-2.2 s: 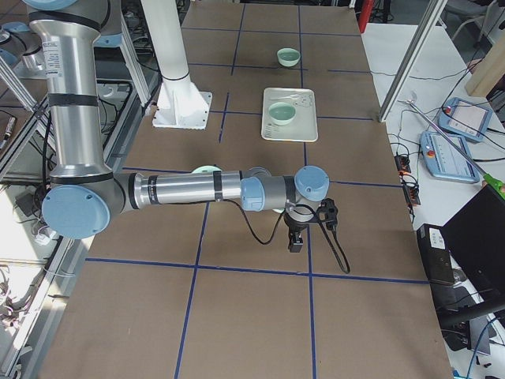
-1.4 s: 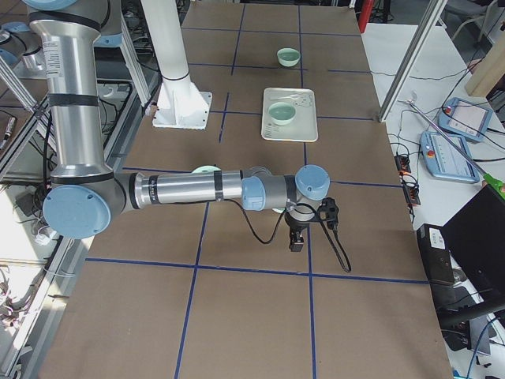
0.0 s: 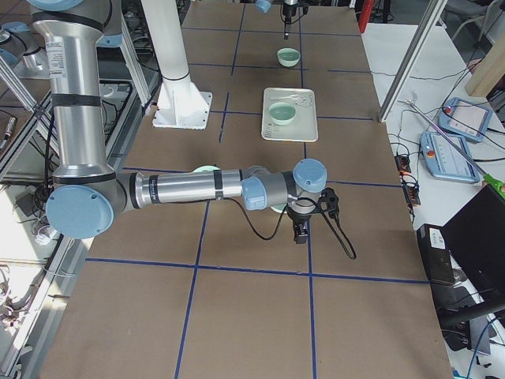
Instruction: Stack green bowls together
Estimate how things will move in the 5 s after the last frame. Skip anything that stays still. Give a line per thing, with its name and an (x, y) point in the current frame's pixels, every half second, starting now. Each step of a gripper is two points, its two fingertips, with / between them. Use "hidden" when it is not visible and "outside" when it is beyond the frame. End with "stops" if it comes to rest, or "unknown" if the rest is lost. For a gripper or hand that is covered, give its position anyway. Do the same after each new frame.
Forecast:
light green bowl: (289, 57) (289, 57) (289, 58) (292, 65) (294, 73) (290, 85) (286, 98) (282, 108) stops
right gripper: (301, 243)/(300, 239) (300, 242)/(299, 238) (300, 241)/(299, 236) (298, 233)/(297, 227) (296, 224)/(296, 219) (294, 221)/(294, 215) (292, 219)/(292, 212) (290, 217)/(291, 210) (292, 218)/(292, 211) (293, 220)/(294, 212) (293, 213)/(294, 208)
left gripper: (286, 39)/(286, 36) (286, 47)/(287, 44) (287, 55)/(287, 51) (289, 61)/(290, 58) (292, 68)/(292, 66) (289, 78)/(289, 76) (285, 89)/(286, 87) (282, 97)/(283, 94) (287, 85)/(287, 81) (291, 72)/(290, 68) (293, 69)/(292, 65)

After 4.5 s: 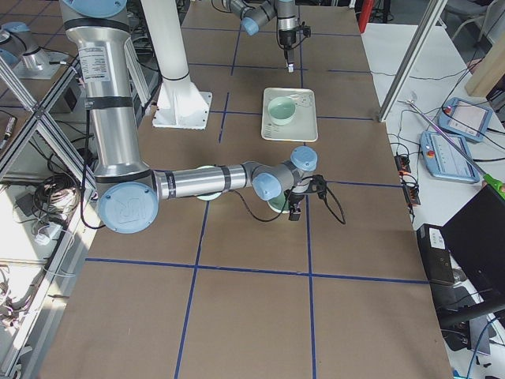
light green bowl: (284, 200) (288, 195) (288, 175) (286, 147) (284, 119) (282, 107) stops
right gripper: (294, 220)/(294, 212) (293, 213)/(294, 208) (290, 191)/(291, 187) (285, 160)/(286, 157) (281, 129)/(282, 126) (277, 117)/(278, 114) (277, 118)/(279, 114) (283, 127)/(285, 122) (298, 168)/(301, 163) (314, 210)/(317, 204) (311, 238)/(314, 233)
left gripper: (291, 72)/(290, 68) (293, 68)/(292, 64) (294, 62)/(293, 58) (294, 54)/(293, 50) (294, 46)/(293, 42) (294, 43)/(294, 39) (294, 42)/(294, 39) (294, 42)/(294, 39) outside outside outside

